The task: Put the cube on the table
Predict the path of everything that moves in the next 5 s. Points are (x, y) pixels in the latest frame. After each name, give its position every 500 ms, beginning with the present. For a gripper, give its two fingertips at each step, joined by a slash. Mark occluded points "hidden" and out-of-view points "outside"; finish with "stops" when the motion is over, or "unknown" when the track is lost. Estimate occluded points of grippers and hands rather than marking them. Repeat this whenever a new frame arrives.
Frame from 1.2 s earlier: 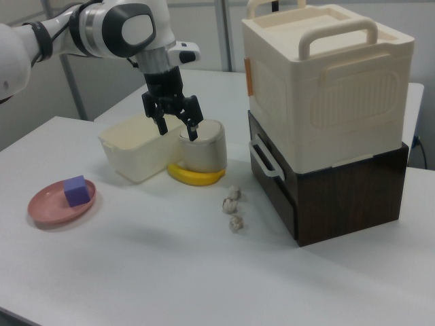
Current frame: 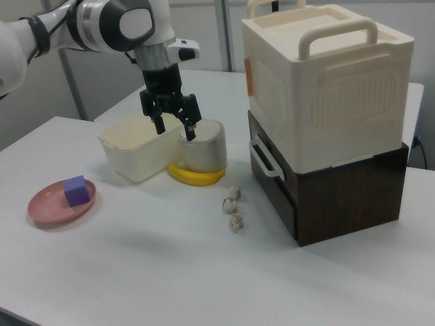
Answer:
purple cube: (77, 192) (77, 192) (77, 192) (77, 192) (77, 192) (77, 192) (77, 192) (101, 193) (128, 194) (149, 199) (142, 221)
black robot gripper: (161, 132)/(191, 139) (138, 137)/(169, 143) (115, 142)/(146, 147) (93, 151)/(125, 154) (73, 173)/(107, 171) (68, 184)/(99, 179) (64, 193)/(93, 186) (88, 193)/(116, 188) (114, 192)/(141, 189) (136, 185)/(164, 185) (140, 150)/(171, 155)

